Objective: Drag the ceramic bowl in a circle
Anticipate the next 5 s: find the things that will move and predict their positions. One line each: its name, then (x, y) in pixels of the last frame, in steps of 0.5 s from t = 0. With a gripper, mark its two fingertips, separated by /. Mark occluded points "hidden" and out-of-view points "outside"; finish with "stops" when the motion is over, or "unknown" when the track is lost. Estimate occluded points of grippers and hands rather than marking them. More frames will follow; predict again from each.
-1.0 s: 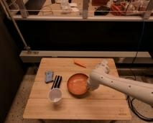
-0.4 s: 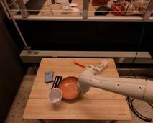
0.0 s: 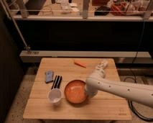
orange ceramic bowl: (76, 92) (92, 91) (98, 87) (88, 82) (73, 82) (73, 88) (85, 95) (91, 90) (88, 78) (77, 83) (75, 87)
robot's right gripper: (89, 98)/(87, 96) (106, 98)/(104, 97) (111, 94)/(109, 93) (100, 89)/(98, 88) (85, 88)/(83, 87) (84, 94)/(82, 93) (98, 102)/(96, 101) (106, 97)/(104, 96) (99, 85)/(97, 84) (86, 86)/(84, 85) (84, 94)/(82, 93)

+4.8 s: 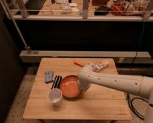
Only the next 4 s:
orange ceramic bowl: (71, 86) (80, 89) (84, 87) (84, 83) (85, 78) (72, 79) (69, 84) (77, 87) (89, 85)
robot's right gripper: (83, 92)/(81, 91) (91, 96)/(89, 95) (106, 95)/(104, 94) (108, 90)/(106, 89) (96, 86)/(94, 84) (81, 85)/(79, 84) (79, 89)/(77, 88) (91, 96)/(89, 95) (105, 95)/(103, 94)

